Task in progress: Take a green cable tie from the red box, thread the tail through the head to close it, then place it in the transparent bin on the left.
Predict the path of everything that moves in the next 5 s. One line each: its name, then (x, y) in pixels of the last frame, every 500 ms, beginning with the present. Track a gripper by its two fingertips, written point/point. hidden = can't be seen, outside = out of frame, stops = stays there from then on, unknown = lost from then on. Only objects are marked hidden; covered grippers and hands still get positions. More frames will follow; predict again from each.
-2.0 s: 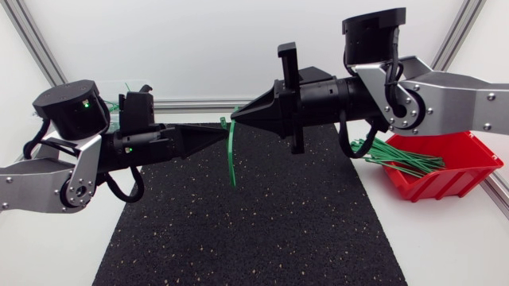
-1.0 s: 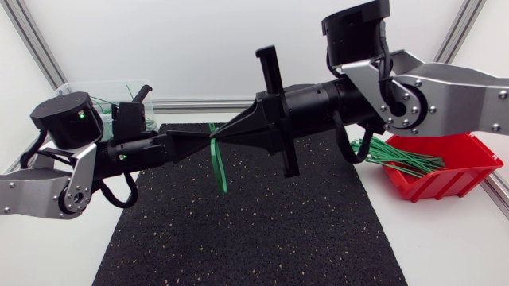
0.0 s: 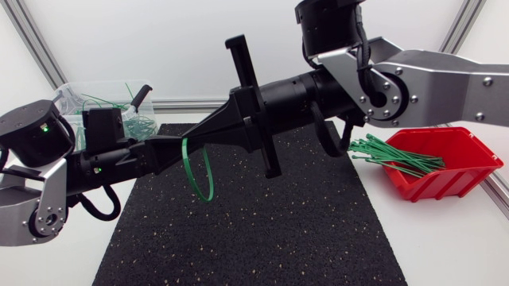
robot's right gripper: (180, 137)/(180, 137) (179, 138)/(179, 138) (185, 124)/(185, 124) (182, 131)/(182, 131) (188, 133)/(188, 133) (189, 143)/(189, 143) (186, 130)/(186, 130) (186, 129)/(186, 129) (186, 128)/(186, 128) (188, 127)/(188, 127) (188, 122)/(188, 122)

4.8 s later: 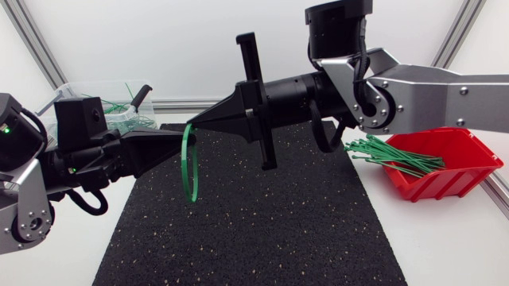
green cable tie: (189, 160) (197, 161) (198, 171) (199, 173) (198, 170) (195, 172) (194, 178) (195, 182) (196, 185) (196, 183) (199, 176)
robot's left gripper: (197, 139)/(197, 139) (205, 143)/(205, 143) (196, 126)/(196, 126) (199, 125)/(199, 125) (195, 115)/(195, 115) (198, 113)/(198, 113) (197, 118)/(197, 118) (200, 121)/(200, 121) (203, 123)/(203, 123) (203, 123)/(203, 123) (208, 115)/(208, 115)
robot's right gripper: (189, 122)/(189, 122) (185, 107)/(191, 126) (189, 96)/(199, 131) (196, 129)/(209, 157) (209, 168)/(231, 175) (228, 181)/(246, 167) (225, 191)/(236, 157) (227, 170)/(218, 138) (220, 173)/(199, 151) (218, 182)/(193, 167) (213, 192)/(189, 181)

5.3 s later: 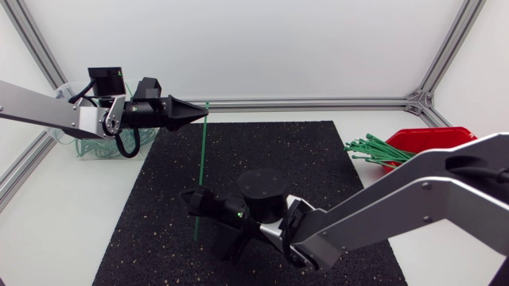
green cable tie: (201, 172) (199, 168) (196, 164) (200, 165) (200, 165) (200, 165) (202, 166) (211, 159) (215, 167) (214, 176) (218, 176)
robot's left gripper: (210, 113)/(210, 113) (204, 105)/(204, 105) (204, 107)/(204, 107) (207, 108)/(207, 108) (207, 108)/(207, 108) (207, 108)/(207, 108) (207, 109)/(207, 109) (207, 112)/(207, 112) (208, 120)/(208, 120) (215, 130)/(215, 130) (223, 140)/(223, 140)
robot's right gripper: (203, 201)/(178, 193) (195, 208)/(176, 202) (200, 213)/(187, 208) (198, 210)/(188, 207) (194, 211)/(190, 210) (194, 219)/(191, 219) (193, 214)/(192, 214) (197, 197)/(197, 197) (198, 202)/(198, 202) (202, 207)/(202, 207) (207, 168)/(207, 168)

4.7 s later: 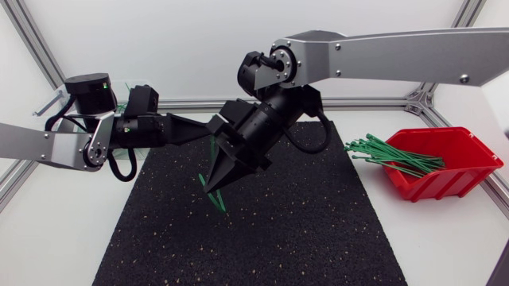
green cable tie: (214, 173) (220, 178) (225, 180) (222, 176) (221, 174) (222, 170) (226, 168) (215, 159) (210, 170) (212, 168) (212, 165)
robot's left gripper: (217, 131)/(217, 131) (226, 146)/(226, 146) (217, 154)/(217, 154) (221, 156)/(221, 156) (218, 151)/(218, 151) (216, 147)/(216, 147) (220, 152)/(220, 152) (212, 152)/(212, 152) (213, 158)/(213, 158) (220, 154)/(220, 154) (224, 152)/(224, 152)
robot's right gripper: (203, 193)/(203, 193) (208, 166)/(208, 166) (219, 165)/(219, 165) (208, 155)/(208, 155) (207, 156)/(207, 156) (210, 147)/(210, 147) (216, 143)/(216, 143) (212, 127)/(212, 127) (200, 146)/(200, 146) (200, 150)/(200, 150) (191, 151)/(191, 151)

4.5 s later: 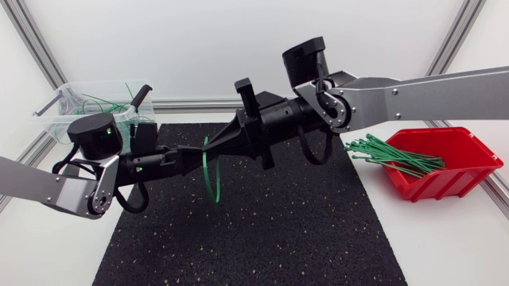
green cable tie: (212, 168) (212, 165) (212, 161) (211, 159) (212, 160) (211, 165) (216, 160) (222, 154) stops
robot's left gripper: (220, 154)/(220, 154) (224, 152)/(224, 152) (232, 151)/(232, 151) (233, 148)/(233, 148) (236, 145)/(236, 145) (232, 143)/(232, 143) (232, 145)/(232, 145) (233, 146)/(233, 146) (237, 152)/(237, 152) (233, 146)/(233, 146) (228, 139)/(228, 139)
robot's right gripper: (200, 150)/(200, 150) (191, 151)/(191, 151) (188, 145)/(188, 145) (188, 141)/(188, 141) (186, 145)/(186, 145) (186, 150)/(186, 150) (188, 150)/(188, 150) (213, 128)/(213, 128) (215, 126)/(215, 126) (214, 136)/(214, 136) (222, 136)/(222, 136)

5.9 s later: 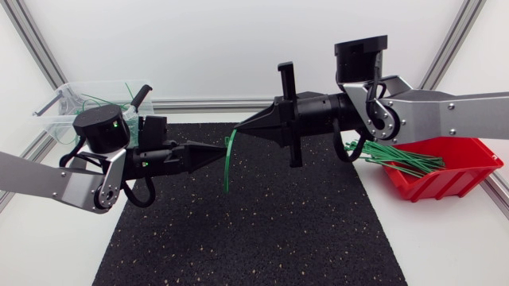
green cable tie: (229, 156) (228, 159) (227, 162) (232, 162) (235, 158) (238, 156) (240, 156) (240, 157) (238, 156) stops
robot's left gripper: (230, 152)/(230, 152) (232, 151)/(232, 151) (234, 150)/(234, 150) (244, 152)/(244, 152) (245, 149)/(245, 149) (244, 148)/(244, 148) (248, 146)/(248, 145) (250, 154)/(250, 154) (244, 146)/(244, 146) (245, 144)/(245, 144) (249, 151)/(249, 151)
robot's right gripper: (233, 127)/(233, 127) (232, 131)/(232, 131) (224, 139)/(224, 139) (225, 135)/(225, 135) (239, 133)/(239, 133) (241, 130)/(241, 130) (241, 129)/(241, 129) (241, 129)/(241, 129) (241, 131)/(241, 131) (241, 128)/(241, 128) (239, 132)/(239, 132)

